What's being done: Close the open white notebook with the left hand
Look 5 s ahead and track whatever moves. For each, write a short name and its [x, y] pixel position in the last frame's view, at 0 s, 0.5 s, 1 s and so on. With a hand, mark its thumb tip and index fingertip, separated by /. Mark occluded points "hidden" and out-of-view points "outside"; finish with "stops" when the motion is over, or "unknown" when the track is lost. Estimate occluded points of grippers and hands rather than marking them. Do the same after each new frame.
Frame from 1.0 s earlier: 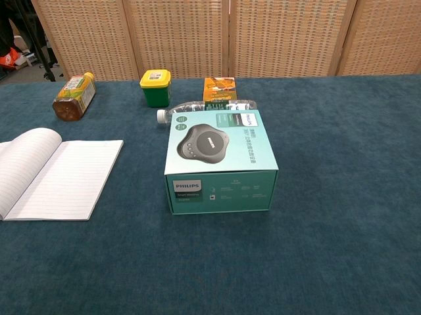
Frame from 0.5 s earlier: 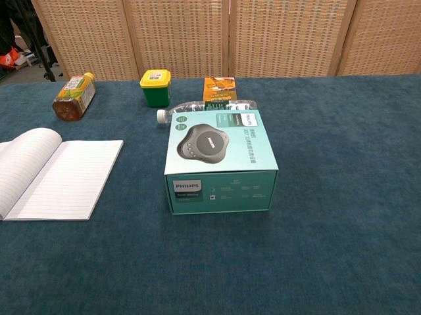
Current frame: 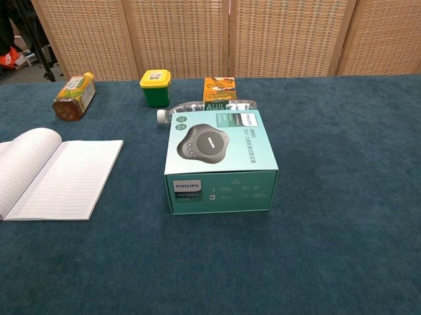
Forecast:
white notebook: [34, 176] [34, 176] [34, 176] [34, 176] [34, 176] [34, 175] [32, 174] [35, 159] [52, 147] [64, 160] [75, 171]
left robot hand: outside outside outside outside outside outside outside outside [9, 167]/[53, 137] [27, 189]/[80, 168] [53, 185]/[111, 164]

